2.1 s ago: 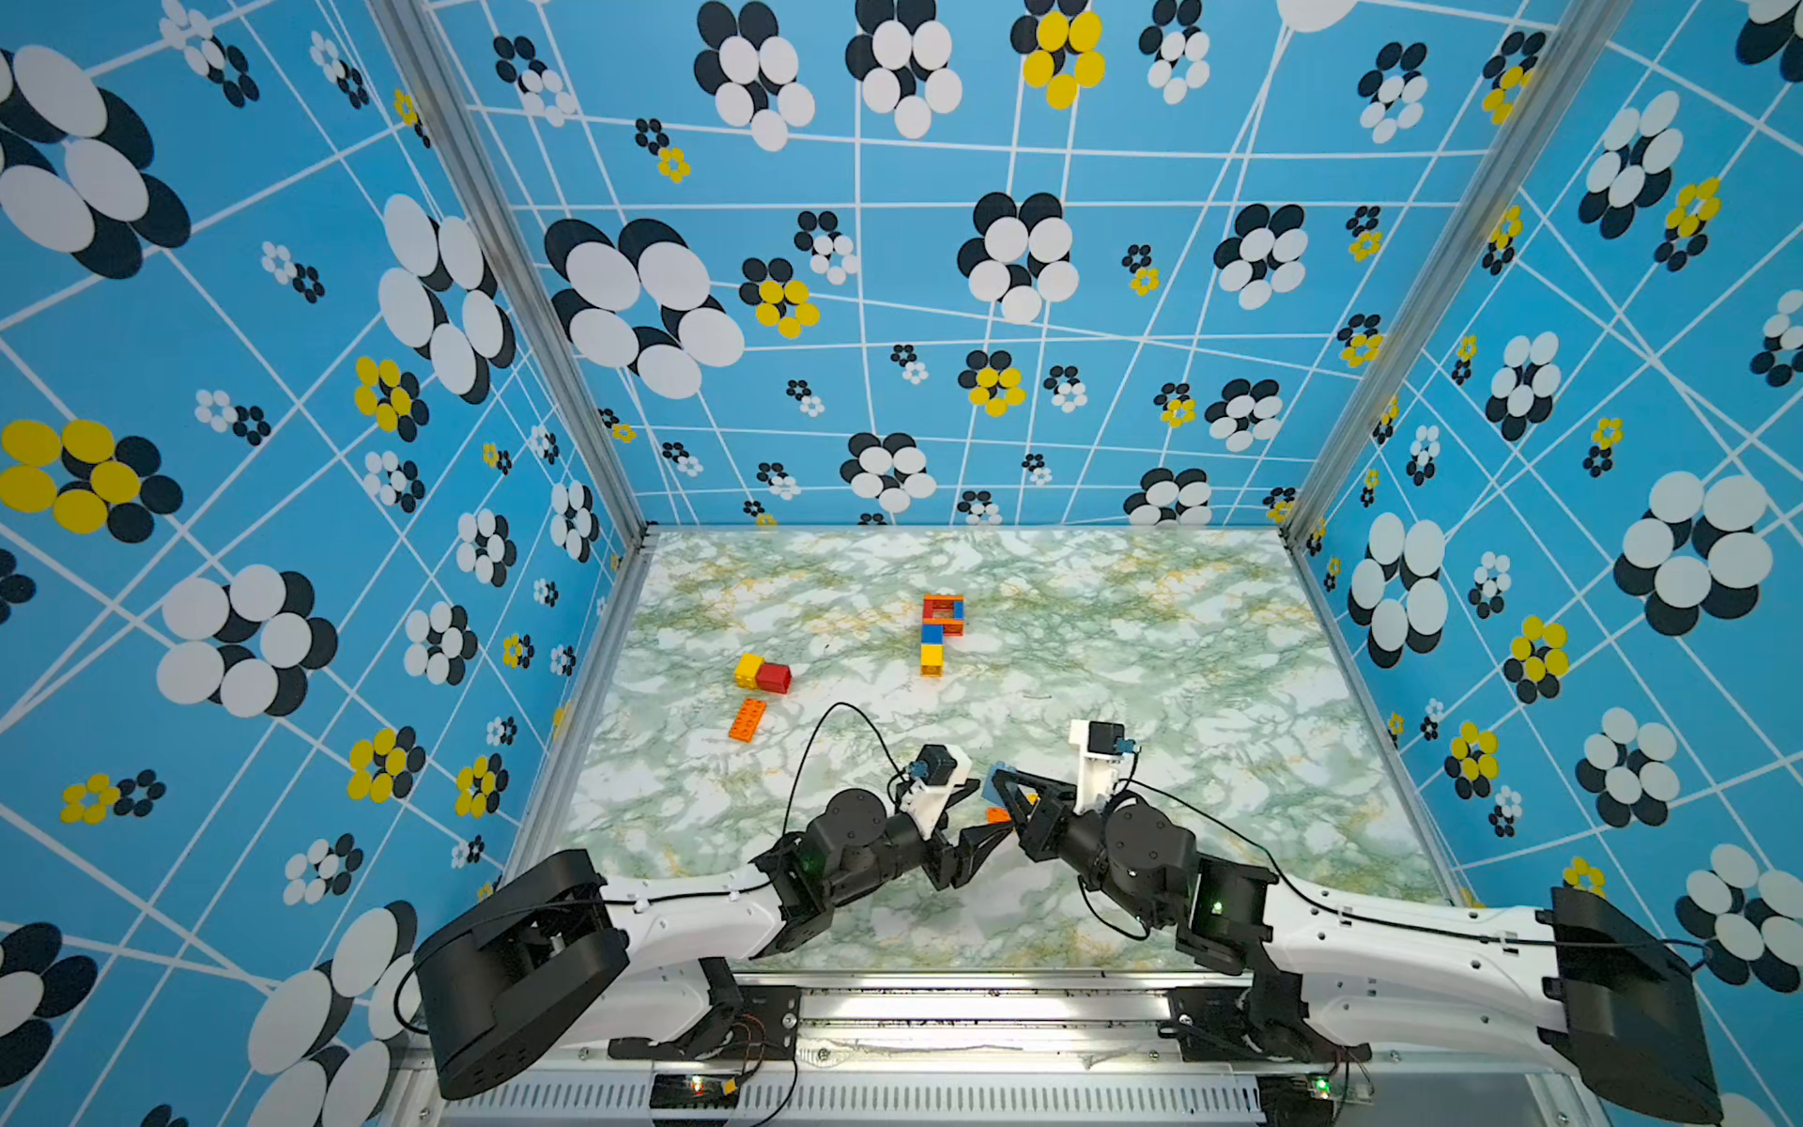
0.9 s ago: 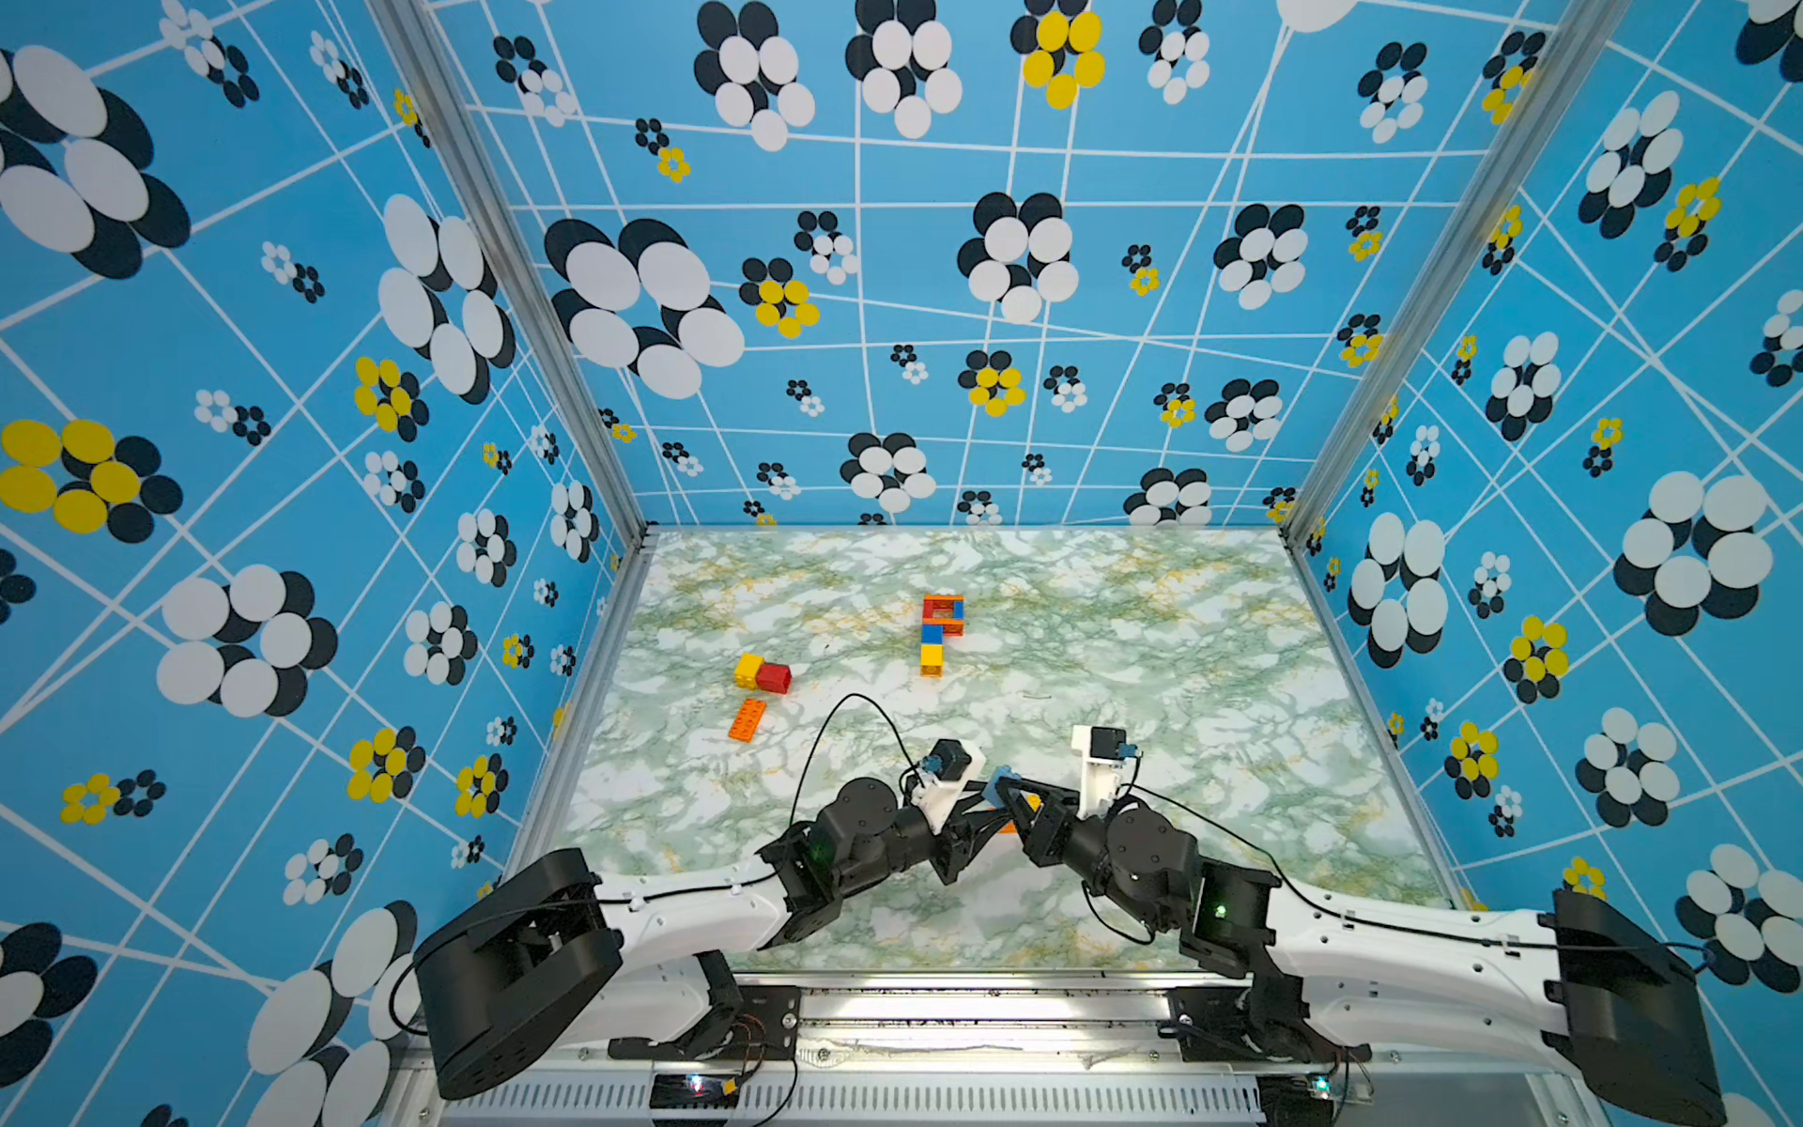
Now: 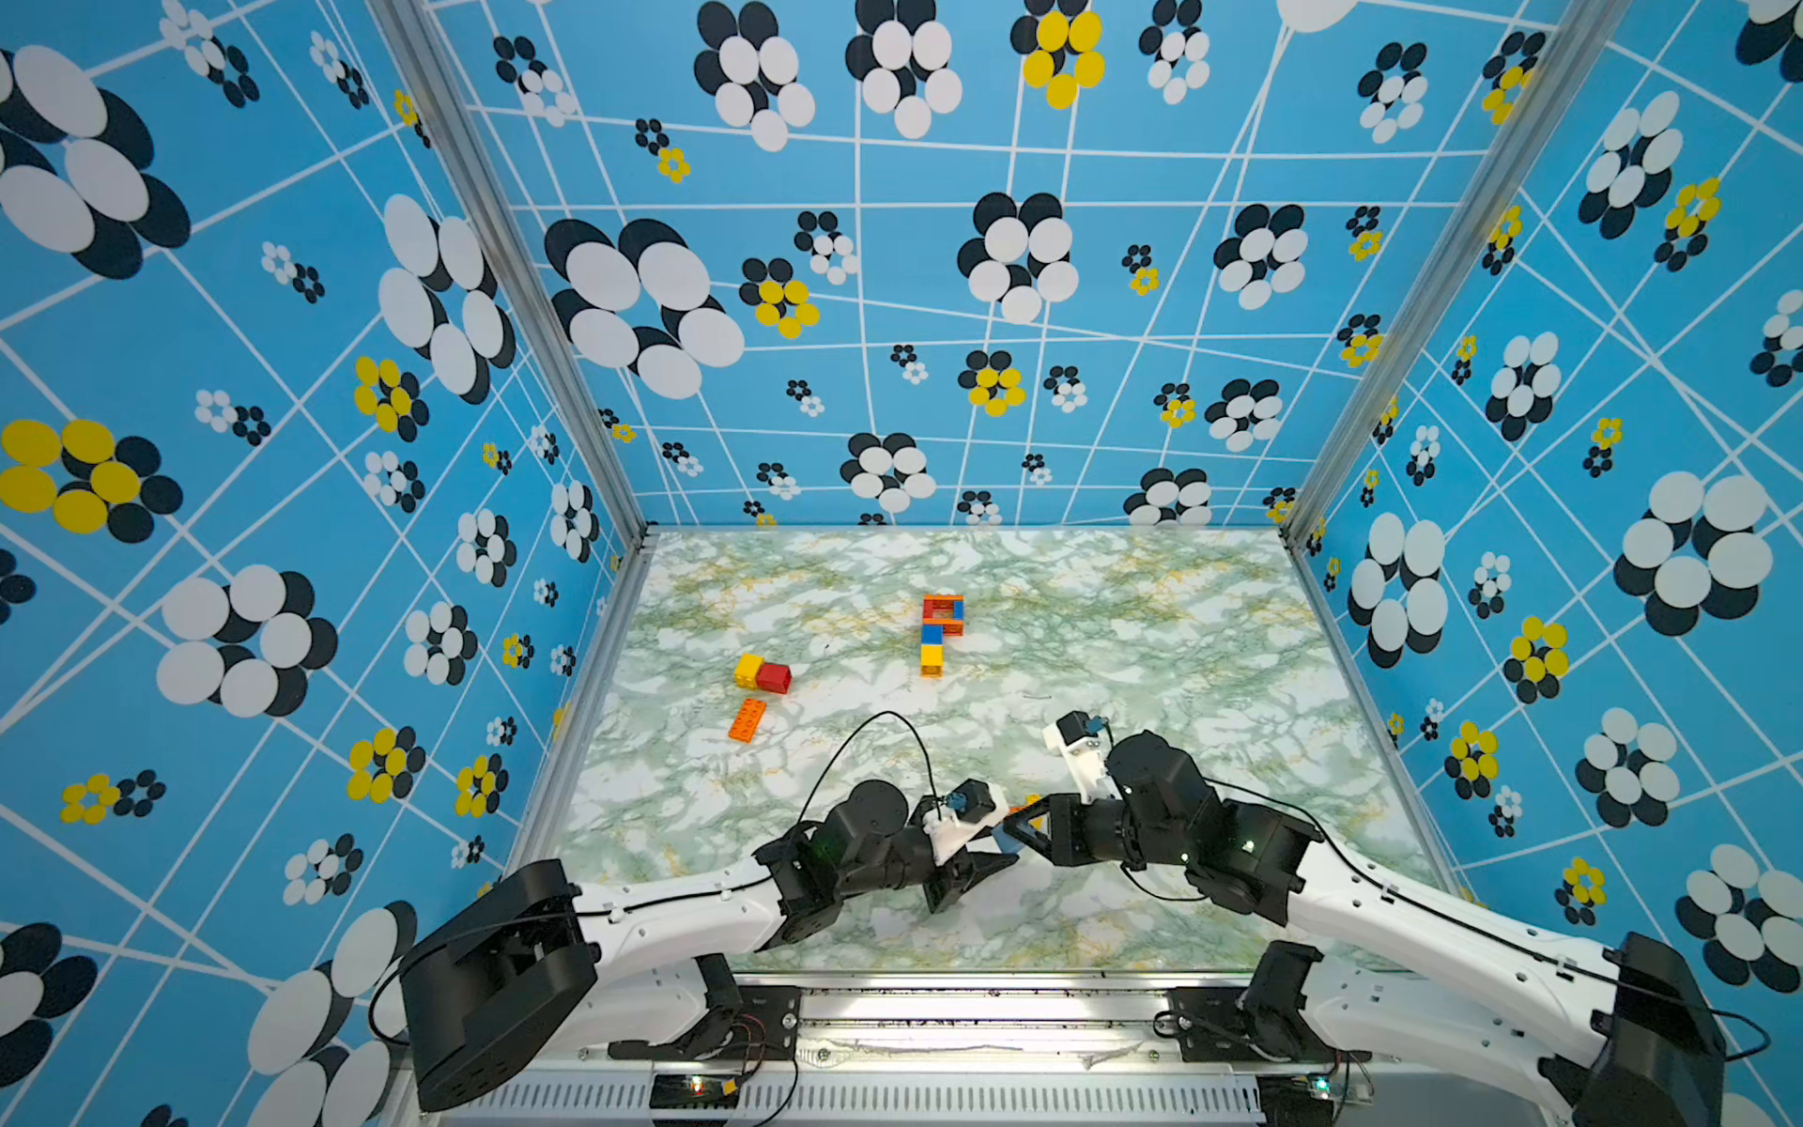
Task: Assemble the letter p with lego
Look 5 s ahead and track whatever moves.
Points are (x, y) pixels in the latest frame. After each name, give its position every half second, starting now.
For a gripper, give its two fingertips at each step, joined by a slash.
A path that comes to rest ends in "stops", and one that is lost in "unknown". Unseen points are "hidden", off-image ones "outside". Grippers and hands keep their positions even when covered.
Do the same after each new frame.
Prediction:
robot's left gripper: (1006, 831)/(1016, 859) (969, 783)/(1003, 846) (796, 738)/(859, 751) (783, 746)/(849, 756) (783, 746)/(849, 756) (783, 746)/(849, 756) (783, 746)/(850, 756) (783, 747)/(850, 757) (782, 755)/(850, 763) (713, 730)/(778, 715) (721, 736)/(766, 729)
robot's right gripper: (1006, 825)/(1014, 825) (1016, 815)/(1025, 815) (997, 807)/(1009, 805) (998, 807)/(1009, 806) (989, 804)/(1000, 802) (986, 804)/(998, 802) (981, 801)/(992, 800) (971, 792)/(982, 791) (974, 817)/(996, 814) (975, 797)/(1010, 789) (1062, 798)/(1098, 790)

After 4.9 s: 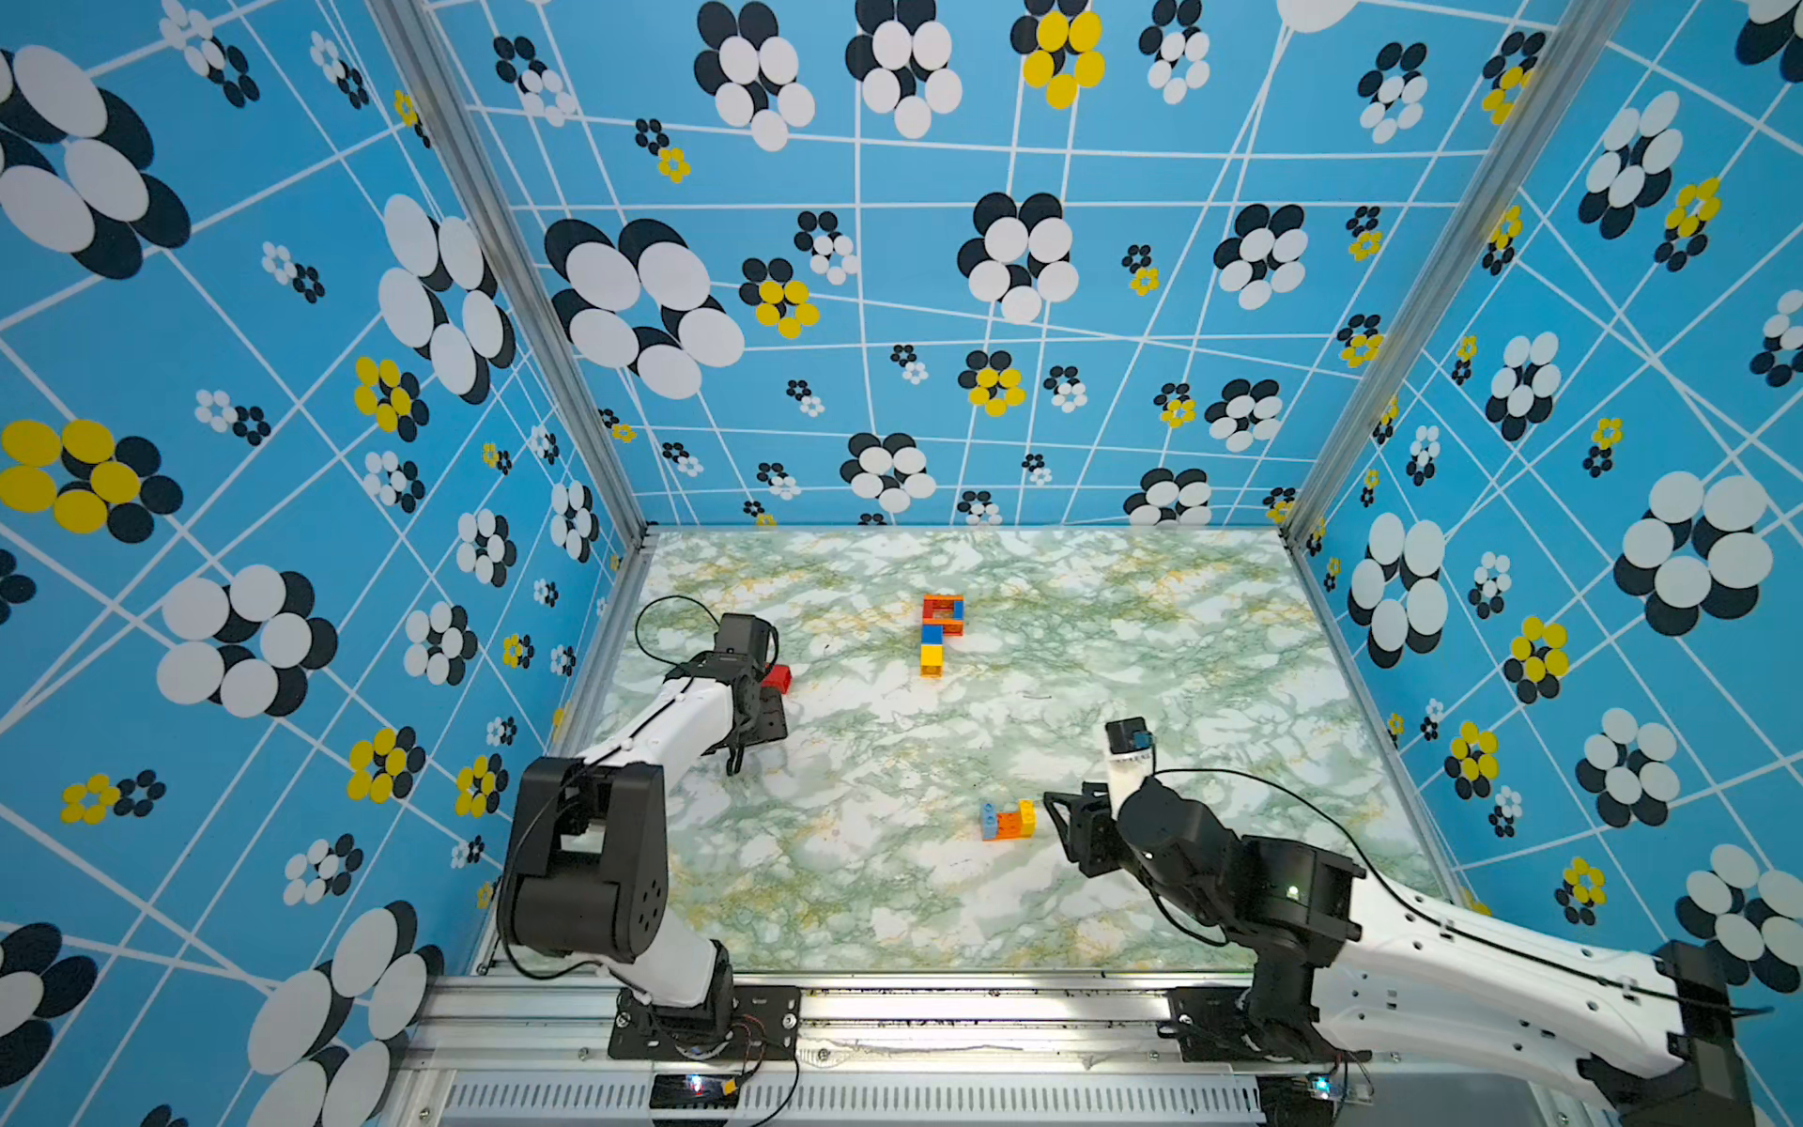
long orange lego brick: hidden hidden (761, 730) (817, 747) (978, 755) (1010, 813) (1014, 817) (1014, 817) stops
robot's left gripper: (720, 735)/(768, 725) (723, 730)/(761, 724) (746, 725)/(768, 721) (810, 743)/(832, 744) (962, 751)/(977, 771) (996, 804)/(1001, 829) (1001, 804)/(1004, 829) (1002, 800)/(1005, 824) stops
robot's right gripper: (1046, 797)/(1083, 789) (1084, 806)/(1121, 799) (1086, 807)/(1123, 801) (1109, 799)/(1153, 796) (1144, 799)/(1190, 802) (1161, 804)/(1206, 810) (1170, 808)/(1215, 815) (1169, 811)/(1214, 818) (1169, 811)/(1214, 818) (1149, 811)/(1193, 817) (1071, 819)/(1110, 821)

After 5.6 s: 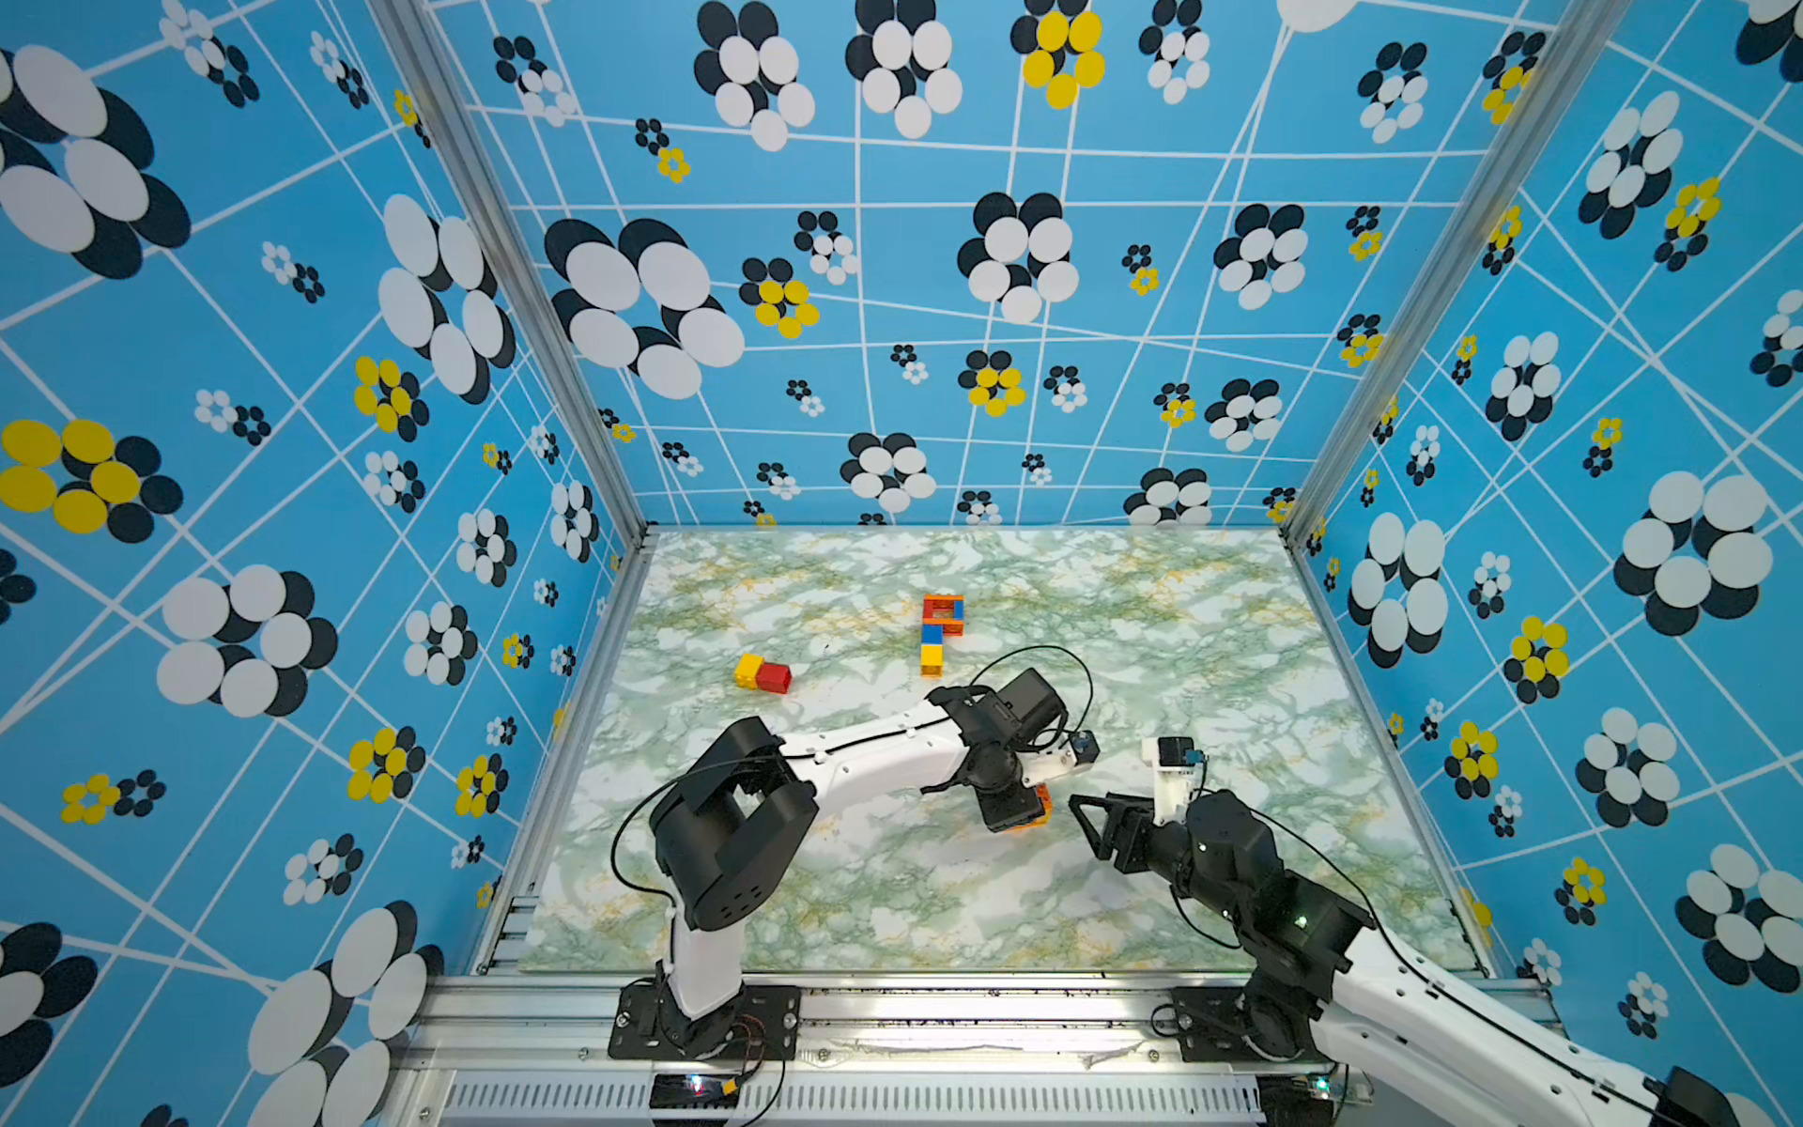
robot's left gripper: (1015, 780)/(1028, 821) (980, 746)/(1019, 779) (966, 768)/(1006, 771) (976, 788)/(1011, 787) (987, 795)/(1008, 794) (993, 790)/(1014, 789) (994, 789)/(1021, 790) (873, 717)/(915, 711) (762, 708)/(808, 687) (765, 687)/(801, 668) (768, 676)/(796, 663)
robot's right gripper: (1072, 800)/(1106, 800) (1069, 812)/(1106, 813) (1046, 793)/(1077, 794) (1036, 789)/(1062, 790) (1032, 788)/(1046, 788) (1038, 790)/(1050, 790) (1037, 794)/(1058, 795) (1046, 782)/(1072, 782) (1079, 801)/(1109, 800) (1089, 820)/(1120, 819) (1084, 822)/(1116, 821)

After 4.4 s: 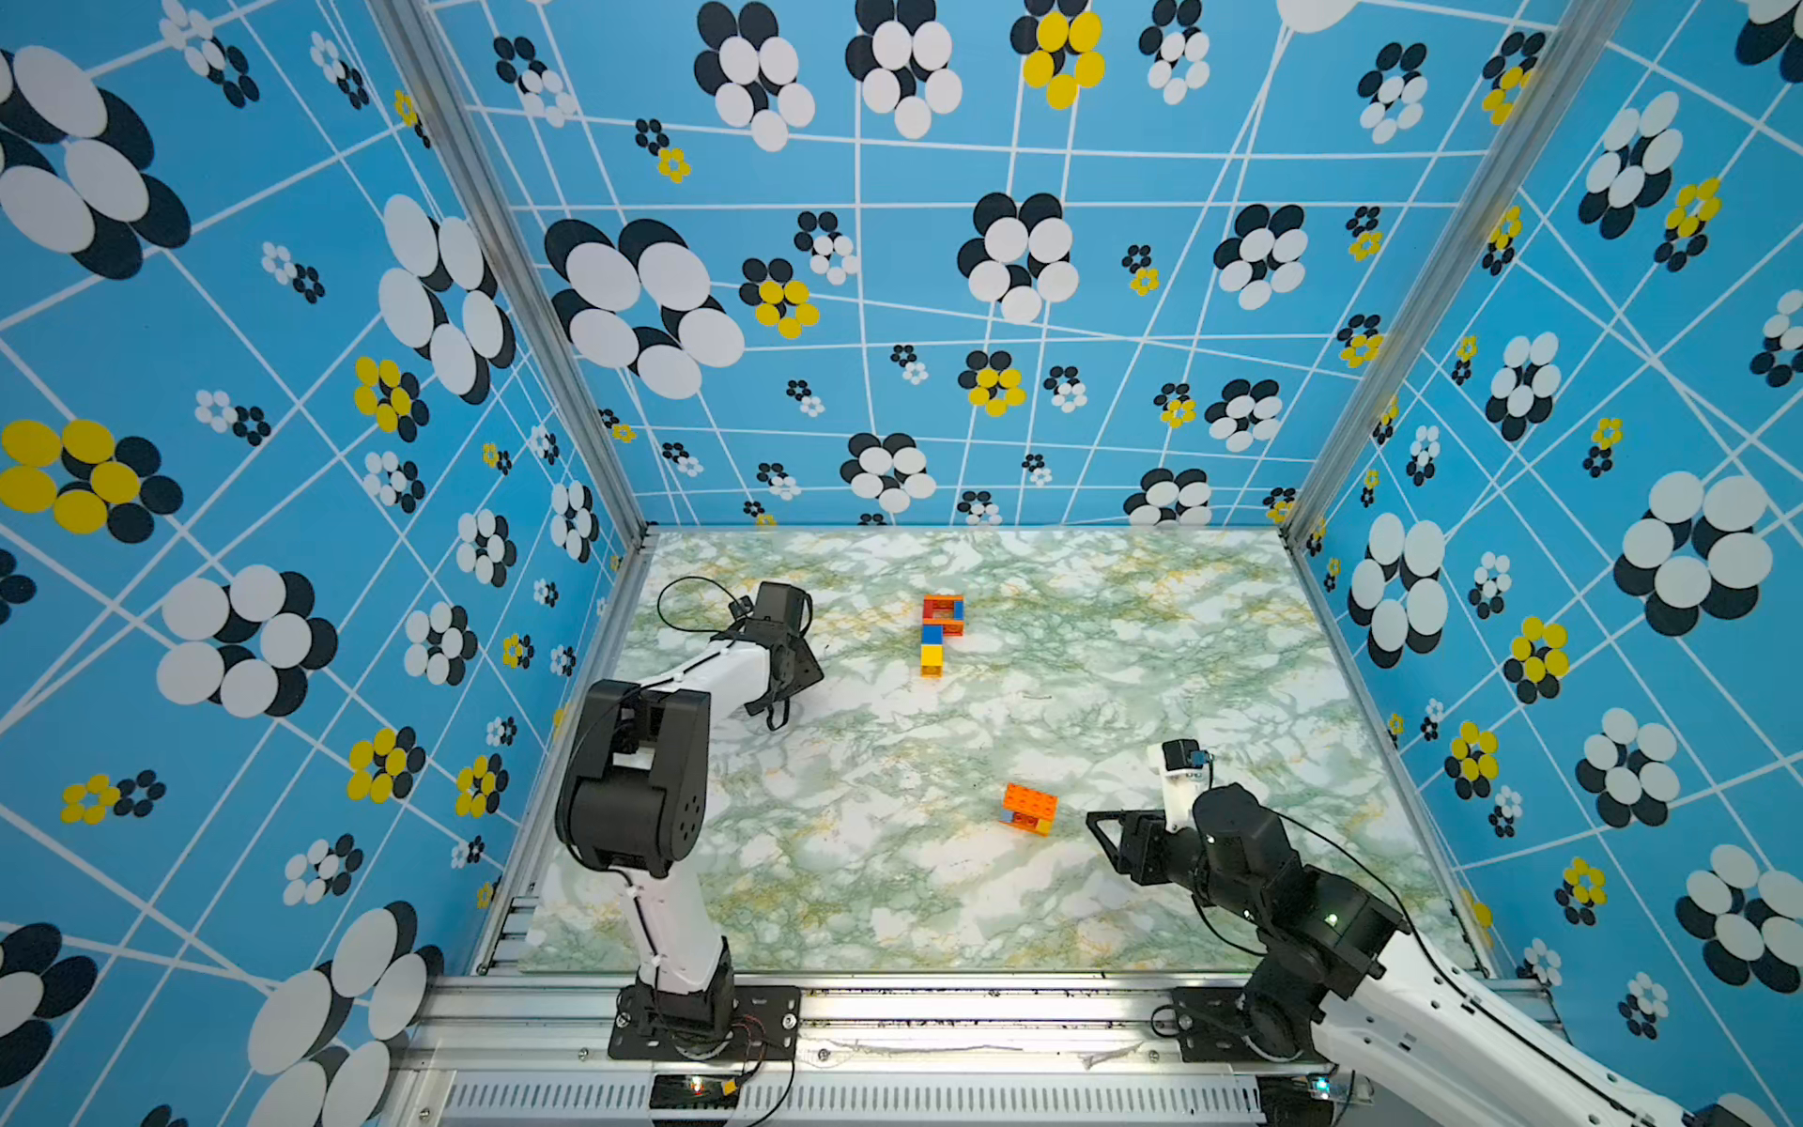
red lego brick: hidden hidden hidden (927, 706) (1009, 806) (1008, 809) (1003, 814) (989, 780) (952, 806) (933, 828) hidden
robot's left gripper: (761, 691)/(802, 670) (768, 678)/(797, 663) (783, 677)/(802, 668) (923, 708)/(943, 716) (1010, 802)/(1021, 825) (1017, 802)/(1027, 828) (1012, 807)/(1021, 832) (919, 740)/(965, 796) (756, 735)/(823, 731) (737, 757)/(799, 739) (735, 756)/(797, 738)
robot's right gripper: (1089, 818)/(1120, 817) (1085, 822)/(1117, 821) (1080, 817)/(1112, 817) (1077, 794)/(1106, 801) (1052, 787)/(1074, 798) (1019, 801)/(1040, 810) (1007, 805)/(1020, 810) (988, 769)/(1005, 768) (947, 797)/(964, 784) (925, 829)/(937, 810) (923, 840)/(932, 818)

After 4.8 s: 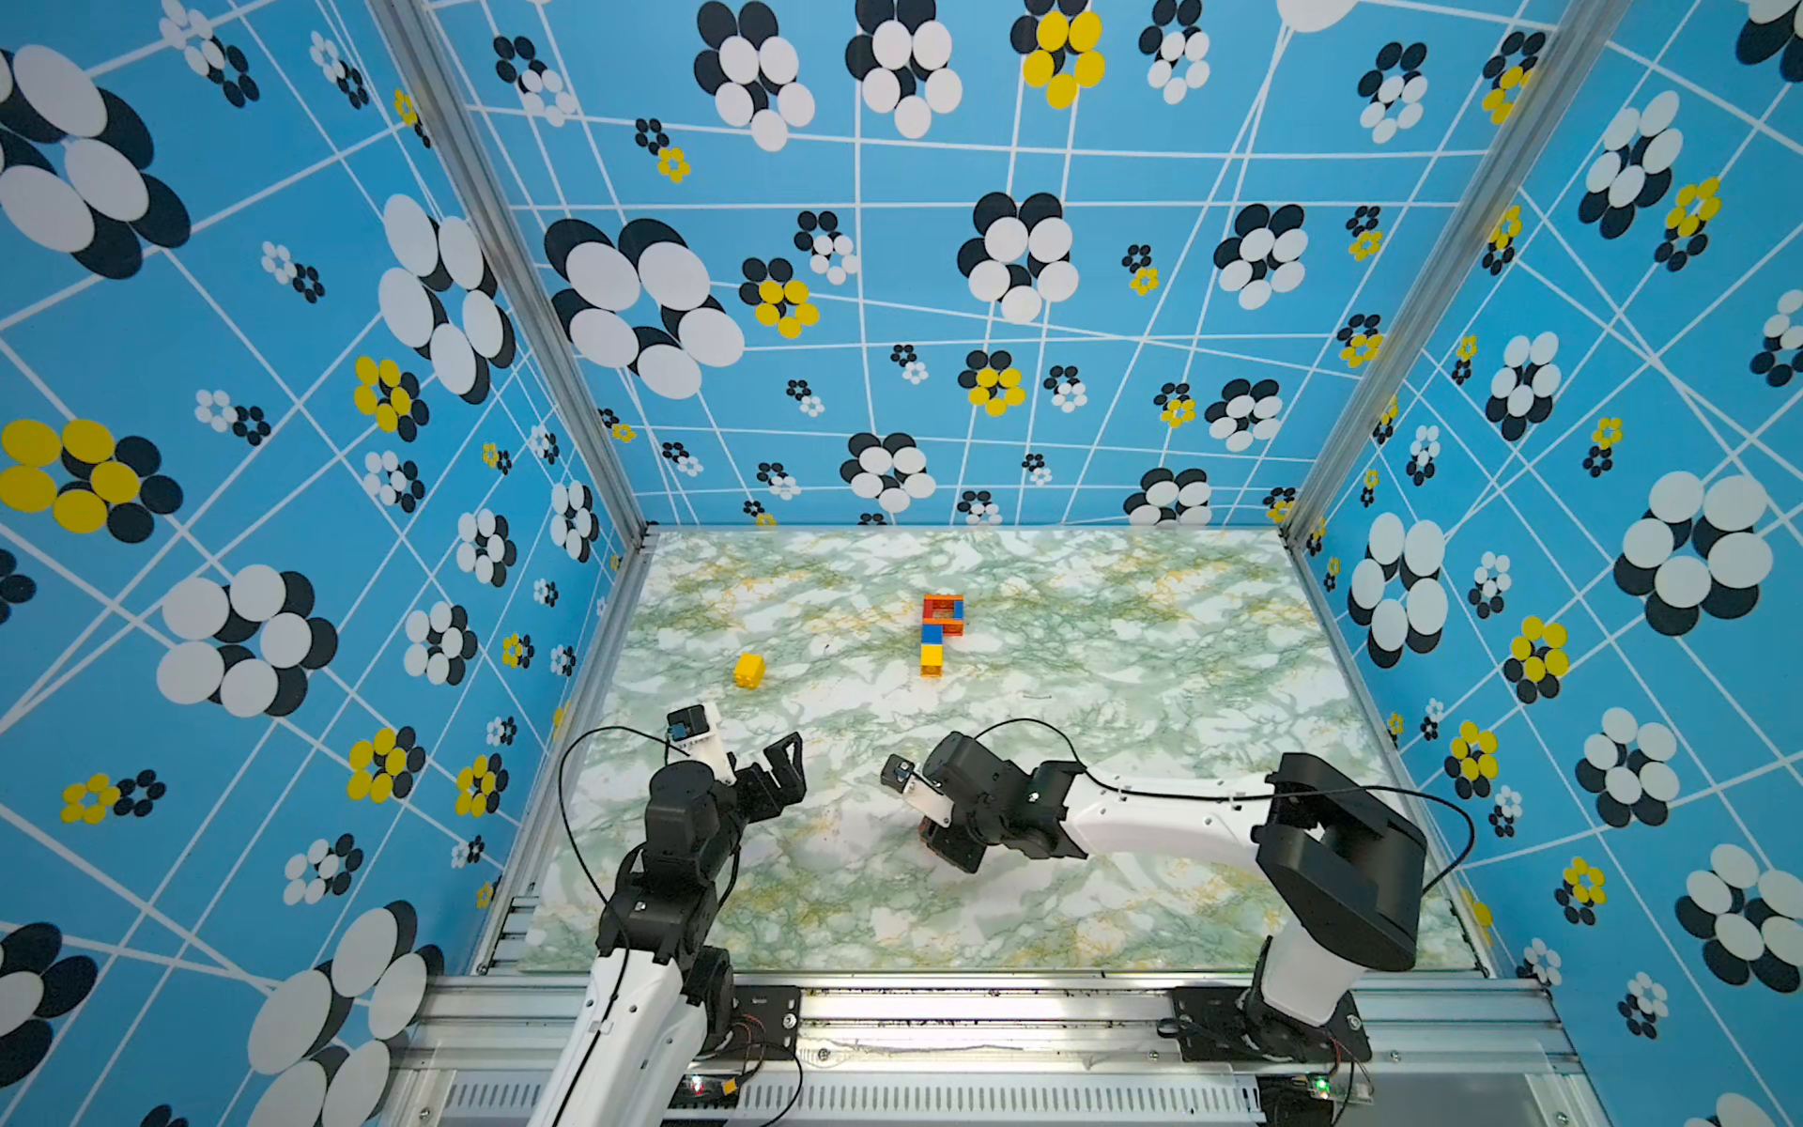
yellow lego brick: (749, 671) (749, 671) (749, 671) (749, 671) hidden hidden hidden hidden (876, 733) (896, 739) (907, 747)
robot's left gripper: (735, 756)/(797, 738) (733, 761)/(796, 742) (732, 771)/(794, 748) (723, 746)/(788, 719) (722, 698)/(783, 677) (725, 675)/(770, 664) (724, 682)/(750, 675) (759, 703)/(778, 692) (844, 712)/(857, 698) (914, 753)/(925, 739) (912, 754)/(921, 739)
robot's right gripper: (925, 835)/(935, 814) (926, 846)/(936, 816) (936, 841)/(949, 803) (940, 831)/(955, 792) (1004, 818)/(1029, 782) (1032, 824)/(1059, 792) (1034, 827)/(1063, 797) (1018, 822)/(1047, 798) (955, 808)/(987, 793) (895, 810)/(925, 787) (915, 789)/(942, 771)

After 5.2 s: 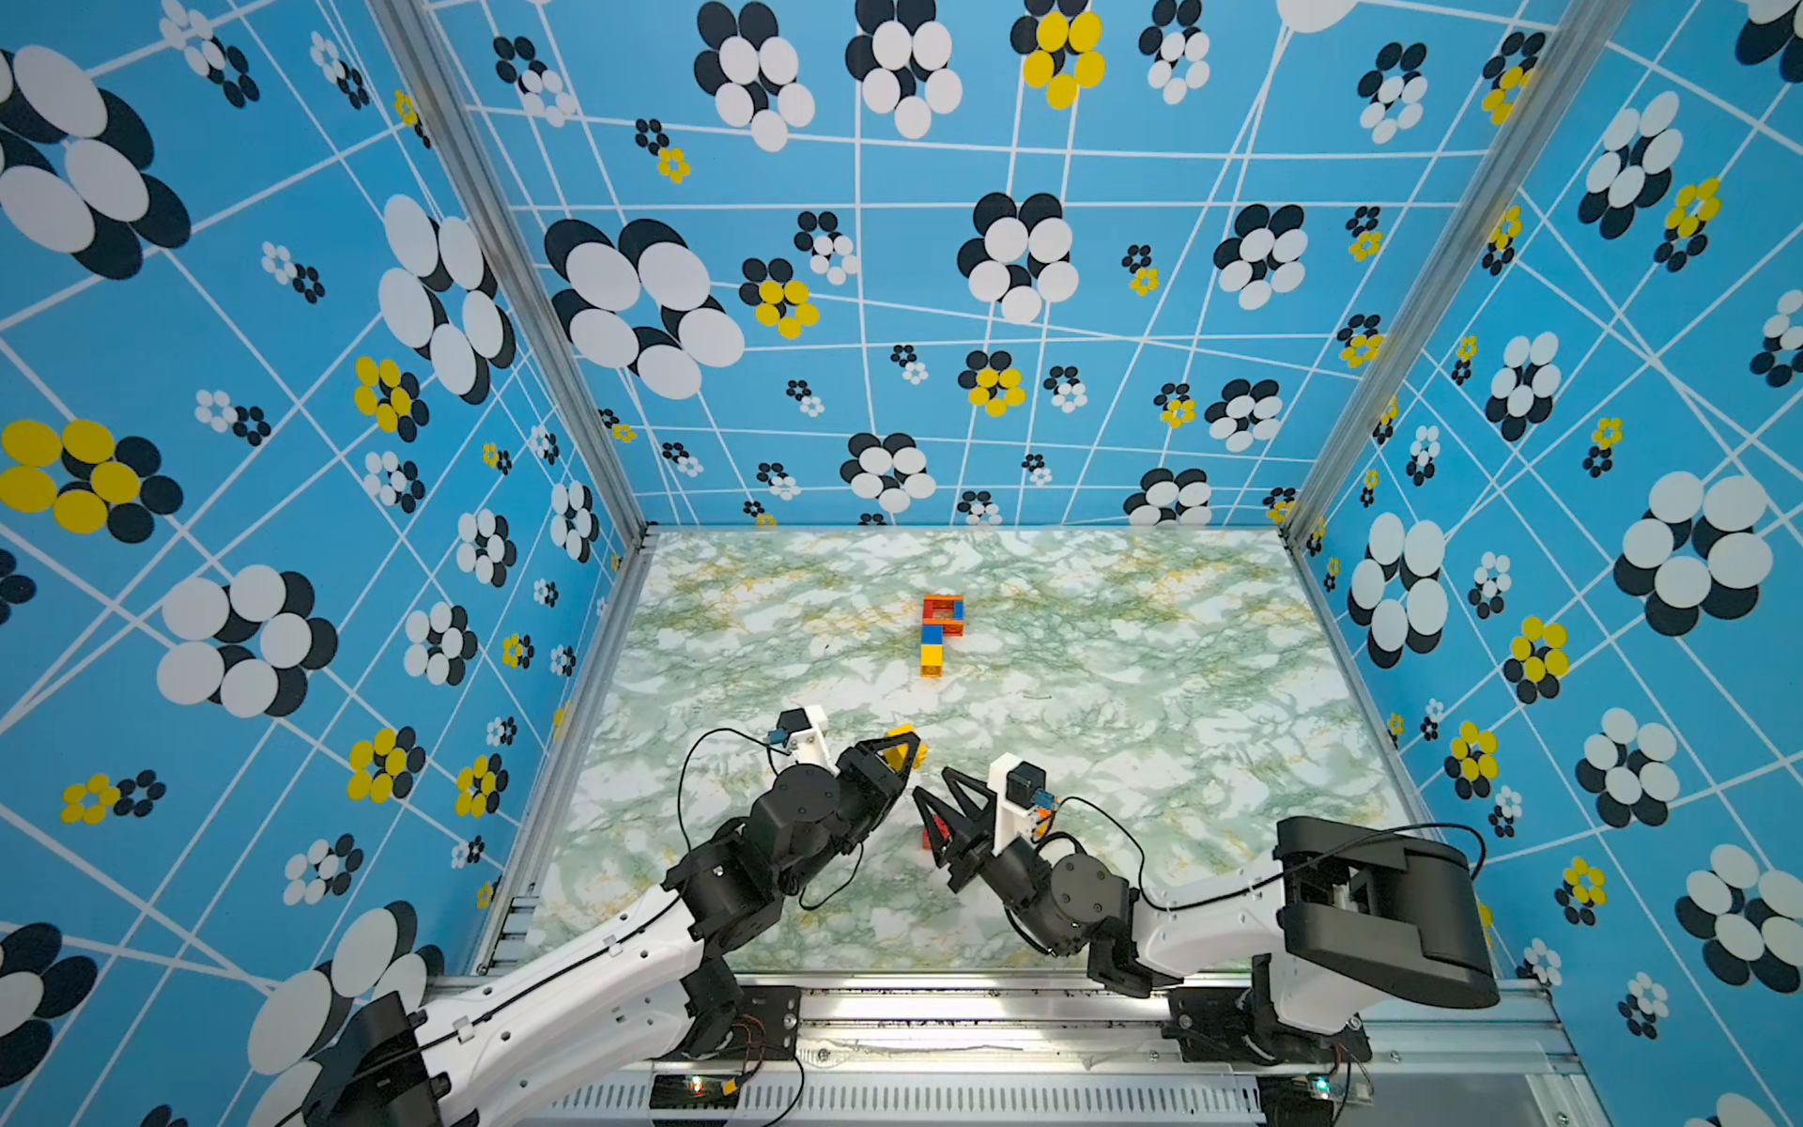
yellow lego brick: (904, 749) (915, 760) (924, 767) (927, 769) (937, 750) (941, 744) hidden hidden hidden hidden hidden
robot's left gripper: (906, 753)/(916, 738) (923, 767)/(934, 753) (930, 776)/(941, 762) (929, 773)/(940, 759) (866, 772)/(890, 739) (757, 780)/(802, 745) (748, 770)/(803, 756) (737, 780)/(795, 771) stops
robot's right gripper: (917, 789)/(944, 771) (917, 789)/(941, 773) (917, 786)/(945, 770) (918, 780)/(937, 769) (934, 769)/(955, 758) (944, 807)/(956, 784) (947, 845)/(951, 820) stops

